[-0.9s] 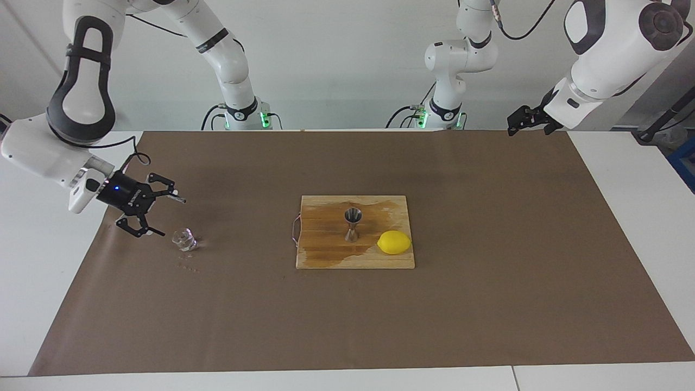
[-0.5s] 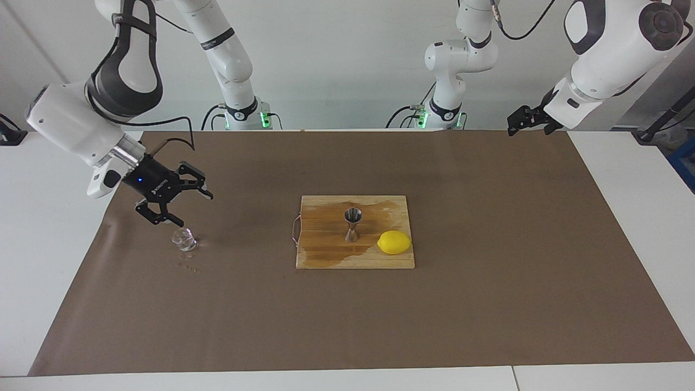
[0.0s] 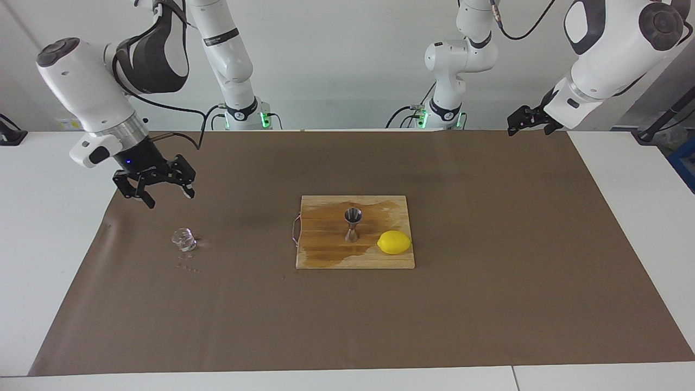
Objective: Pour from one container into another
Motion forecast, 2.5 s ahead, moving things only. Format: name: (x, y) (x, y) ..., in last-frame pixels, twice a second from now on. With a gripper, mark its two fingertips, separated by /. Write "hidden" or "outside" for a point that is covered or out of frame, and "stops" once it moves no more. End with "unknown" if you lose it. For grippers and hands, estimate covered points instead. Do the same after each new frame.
robot's left gripper: (513, 132)/(547, 131) (513, 132)/(547, 131) (513, 132)/(547, 131) (513, 132)/(547, 131) (523, 147)/(558, 145) (530, 154)/(566, 152)
robot's right gripper: (149, 204)/(187, 197) (136, 186)/(178, 183) (115, 165)/(159, 164) (111, 137)/(150, 142) (116, 139)/(156, 142) (122, 145)/(163, 147)

